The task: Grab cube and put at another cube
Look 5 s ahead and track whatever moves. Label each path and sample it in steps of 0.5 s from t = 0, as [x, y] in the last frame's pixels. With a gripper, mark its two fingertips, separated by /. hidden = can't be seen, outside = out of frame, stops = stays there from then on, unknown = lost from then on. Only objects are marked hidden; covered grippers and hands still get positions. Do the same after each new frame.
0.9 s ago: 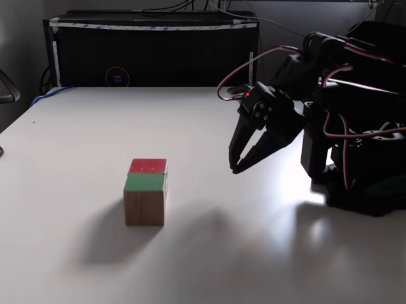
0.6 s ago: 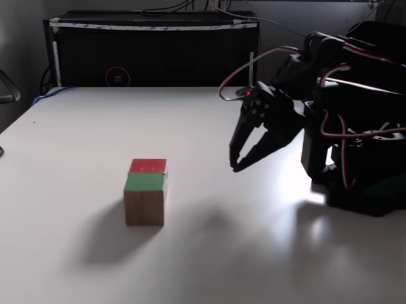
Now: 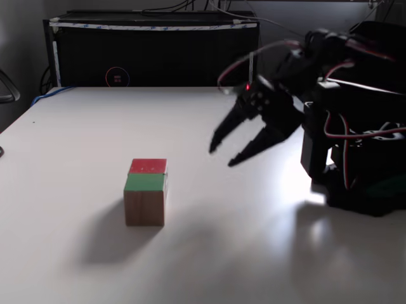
wooden cube with green top: [145, 199] [145, 199] [145, 199] [145, 199] [145, 199] [145, 199] [145, 199] [143, 199] [143, 195] [143, 170] [140, 125]
gripper: [228, 168]/[214, 158] [200, 136]/[167, 116] [178, 155]/[127, 137] [174, 191]/[115, 183] [171, 197]/[115, 191] [166, 197]/[112, 191] [166, 202]/[118, 198] [163, 204]/[128, 201] [162, 204]/[129, 201] [164, 175]/[129, 170] [161, 133]/[128, 125]

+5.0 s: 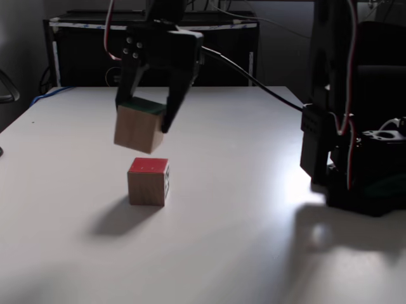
wooden cube with green top: [140, 125] [142, 133] [145, 141] [147, 146] stops
gripper: [161, 133]/[128, 125] [159, 137]/[128, 129] [163, 148]/[132, 142] [165, 154]/[136, 149] [172, 158]/[127, 153] [168, 125]/[115, 117] [194, 86]/[156, 63] [220, 121]/[217, 118] [225, 171]/[225, 171] [237, 182]/[237, 182] [236, 180]/[236, 180]

